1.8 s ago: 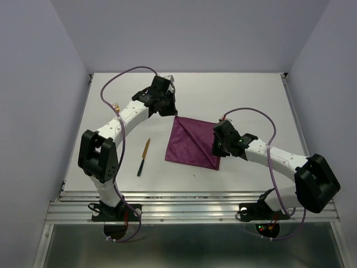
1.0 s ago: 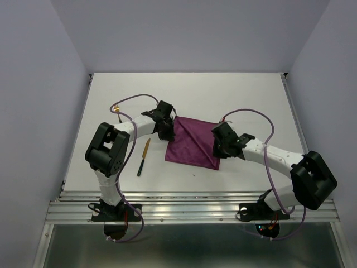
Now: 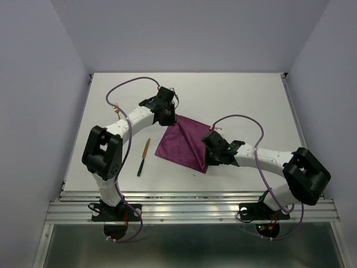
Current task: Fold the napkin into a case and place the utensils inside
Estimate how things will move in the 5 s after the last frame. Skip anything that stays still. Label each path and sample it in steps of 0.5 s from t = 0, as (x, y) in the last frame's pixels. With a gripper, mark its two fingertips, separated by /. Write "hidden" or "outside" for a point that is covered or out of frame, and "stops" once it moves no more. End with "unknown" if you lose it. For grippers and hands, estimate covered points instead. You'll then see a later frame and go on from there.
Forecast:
robot's left gripper: (174, 125)/(174, 125) (184, 142)/(189, 143) (184, 145)/(191, 147) (184, 146)/(191, 147) (190, 159)/(199, 164) (191, 163)/(198, 167) (193, 165)/(198, 168) (192, 165)/(197, 169) (192, 165)/(197, 170) (194, 165)/(198, 169) (199, 164)/(199, 165)
robot's right gripper: (206, 161)/(206, 161) (220, 143)/(220, 143) (216, 155)/(216, 155) (207, 156)/(207, 156) (227, 148)/(228, 149) stops

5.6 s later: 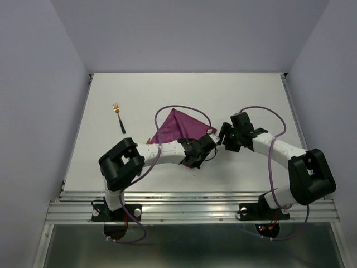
purple cloth napkin: (182, 138) (183, 138) (184, 138) (185, 137) (193, 137) (221, 140) (246, 149) (246, 154) (229, 143) (230, 117) (255, 135)
robot's left gripper: (196, 162)/(196, 162) (197, 160)/(197, 160) (196, 158)/(196, 158) (196, 158)/(196, 158) (201, 145)/(201, 145) (215, 141)/(215, 141) (247, 167)/(247, 167) (241, 164)/(241, 164) (209, 138)/(209, 138) (217, 128)/(217, 128) (248, 151)/(248, 151)
robot's right gripper: (214, 143)/(224, 148) (205, 138)/(213, 143) (203, 135)/(208, 139) (206, 137)/(206, 137) (214, 119)/(214, 119) (232, 117)/(232, 117) (267, 132)/(267, 132) (262, 130)/(262, 130) (228, 117)/(228, 117) (241, 100)/(241, 100) (271, 116)/(271, 116)

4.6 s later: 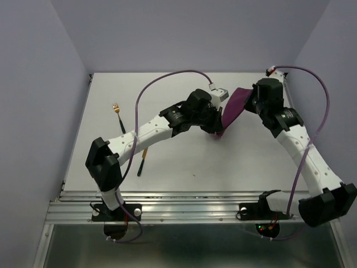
purple cloth napkin: (231, 112) (262, 140) (248, 143) (224, 139) (225, 134) (226, 129) (235, 134) (252, 145) (255, 151) (231, 140) (216, 137)
robot's left gripper: (223, 130)/(223, 130) (255, 157)/(255, 157) (262, 165)/(262, 165) (208, 142)/(208, 142) (213, 132)/(213, 132) (219, 135)/(219, 135) (230, 140)/(230, 140) (256, 158)/(256, 158) (266, 172)/(266, 172) (202, 136)/(202, 136) (195, 136)/(195, 136)
robot's right gripper: (247, 99)/(247, 99) (278, 121)/(278, 121) (276, 123)/(276, 123) (224, 120)/(224, 120) (230, 105)/(230, 105) (239, 107)/(239, 107) (248, 111)/(248, 111) (269, 120)/(269, 120) (280, 130)/(280, 130) (220, 115)/(220, 115) (208, 113)/(208, 113)

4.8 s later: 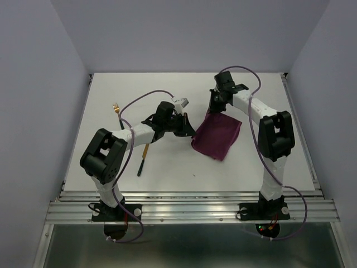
purple cloth napkin: (217, 136) (215, 140) (214, 144) (215, 151) (214, 154) (213, 154) stops
robot's left gripper: (196, 134)/(196, 134) (191, 143)/(191, 143) (192, 154)/(192, 154) (192, 163)/(192, 163) (190, 168)/(190, 168) (180, 163)/(192, 163) (183, 139)/(195, 138) (179, 144)/(190, 143) (184, 144)/(186, 143) (184, 144)/(186, 143) (184, 144)/(189, 144)
robot's right gripper: (210, 111)/(210, 111) (203, 118)/(203, 118) (197, 127)/(197, 127) (196, 134)/(198, 134) (189, 122)/(199, 121) (204, 125)/(216, 124) (229, 133)/(240, 135) (229, 135)/(240, 137) (228, 135)/(239, 138) (230, 138)/(241, 141) (229, 139)/(238, 141)

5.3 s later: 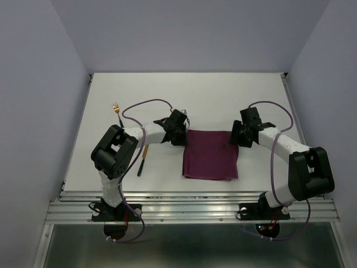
robot's left gripper: (187, 145)/(187, 145) (183, 141)/(183, 141) (174, 143)/(185, 142) (179, 168)/(187, 168) (180, 170)/(186, 170) (186, 171)/(186, 171) (183, 170)/(183, 170) (183, 170)/(183, 170) (184, 169)/(184, 169) (183, 168)/(185, 168) (183, 150)/(192, 150)
robot's right gripper: (230, 141)/(240, 144) (230, 144)/(239, 147) (231, 139)/(240, 142) (231, 140)/(240, 143) (231, 140)/(240, 143) (229, 145)/(238, 148) (229, 155)/(235, 159) (230, 157)/(230, 157) (233, 145)/(233, 145) (236, 150)/(239, 151) (232, 133)/(238, 135)

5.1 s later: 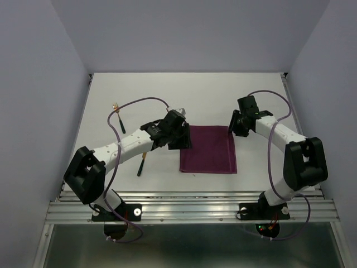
robot's left gripper: (183, 148)/(191, 147) (183, 148)/(191, 148) (183, 147)/(191, 147) (184, 144)/(192, 144) (187, 136)/(193, 136) (208, 129)/(208, 129) (217, 126)/(217, 126) stops
robot's right gripper: (229, 132)/(236, 134) (226, 129)/(231, 130) (227, 128)/(228, 128) (228, 128)/(228, 128) (228, 123)/(234, 125) (228, 123)/(236, 125) (228, 127)/(234, 129) (230, 129)/(230, 129) (228, 125)/(228, 125) (218, 124)/(218, 124) (217, 128)/(217, 128)

